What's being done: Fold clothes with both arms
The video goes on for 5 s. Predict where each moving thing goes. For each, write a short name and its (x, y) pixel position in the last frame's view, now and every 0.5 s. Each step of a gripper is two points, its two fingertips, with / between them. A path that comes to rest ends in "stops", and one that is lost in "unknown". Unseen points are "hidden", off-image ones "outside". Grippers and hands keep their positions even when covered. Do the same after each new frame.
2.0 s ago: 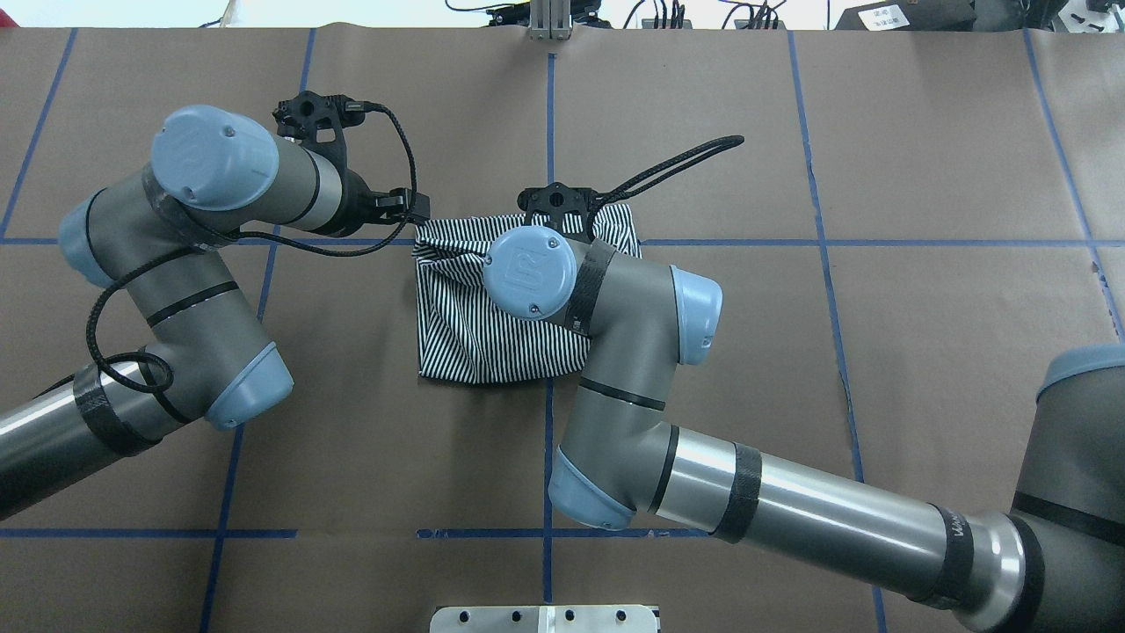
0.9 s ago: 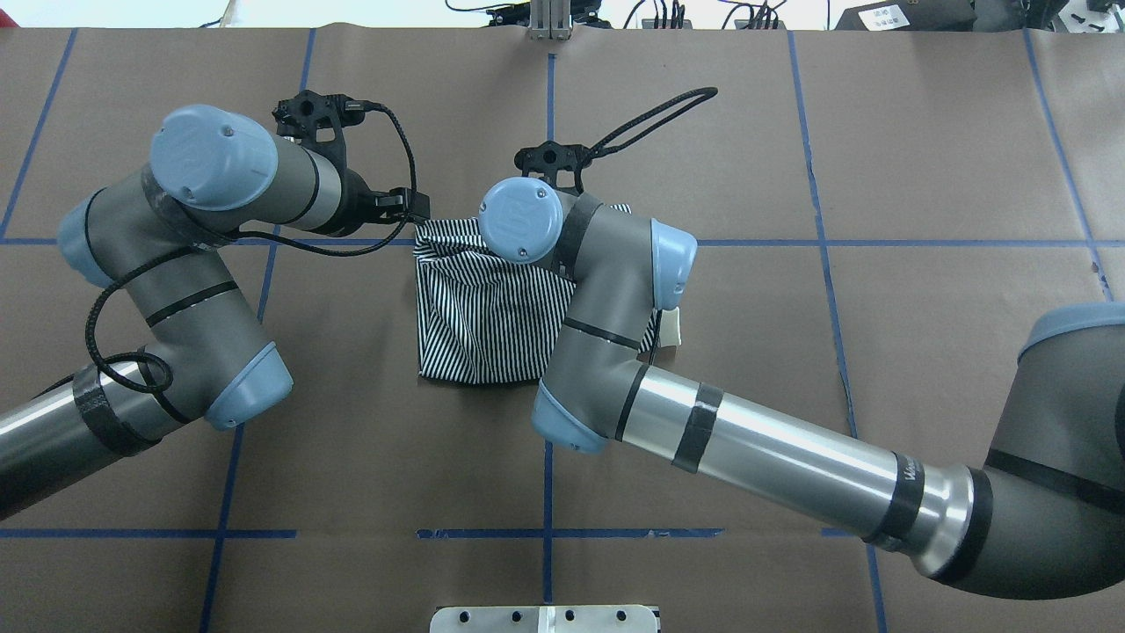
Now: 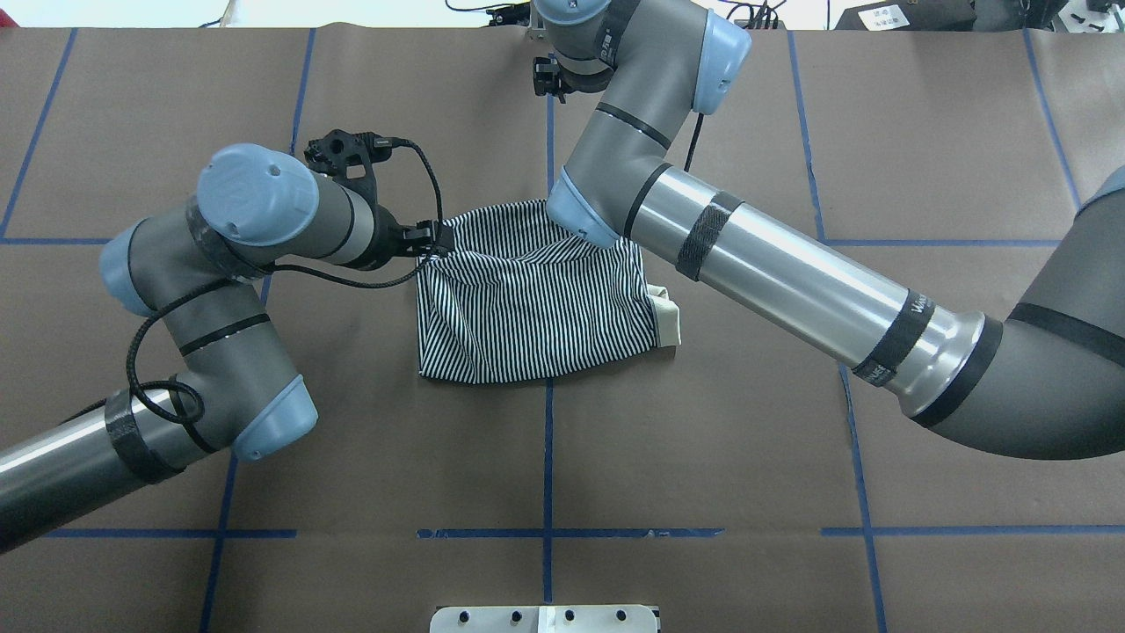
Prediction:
robot's left gripper: (380, 257)/(443, 250) (411, 306)/(473, 301) (416, 308)/(477, 303) (402, 234)/(462, 229) (347, 145)/(407, 146) (316, 118)/(376, 124) (309, 120)/(368, 125) (308, 120)/(367, 126) (305, 122)/(364, 128) stops
robot's right gripper: (566, 97)/(629, 94) (571, 101)/(636, 98) (576, 104)/(641, 102) (577, 105)/(642, 102) (574, 105)/(639, 103) (561, 163)/(630, 164) (590, 279)/(661, 276) (591, 305)/(657, 300) (599, 308)/(661, 304) (594, 307)/(657, 303) (598, 273)/(664, 270)

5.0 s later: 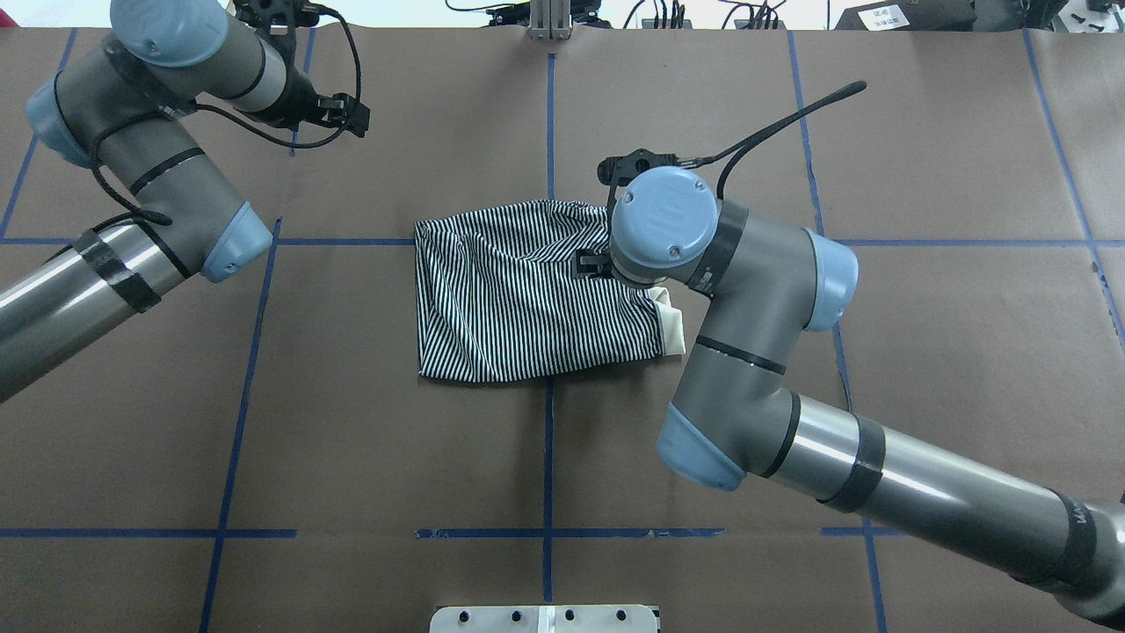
robot's left gripper: (300, 125)/(360, 131) (240, 144)/(302, 156) (15, 111)/(79, 144) outside outside outside outside outside outside outside outside
robot's right gripper: (598, 273)/(664, 270) (667, 209)/(739, 202) (872, 169)/(943, 151) (1039, 246)/(1113, 234) (1103, 277)/outside outside outside outside outside outside outside

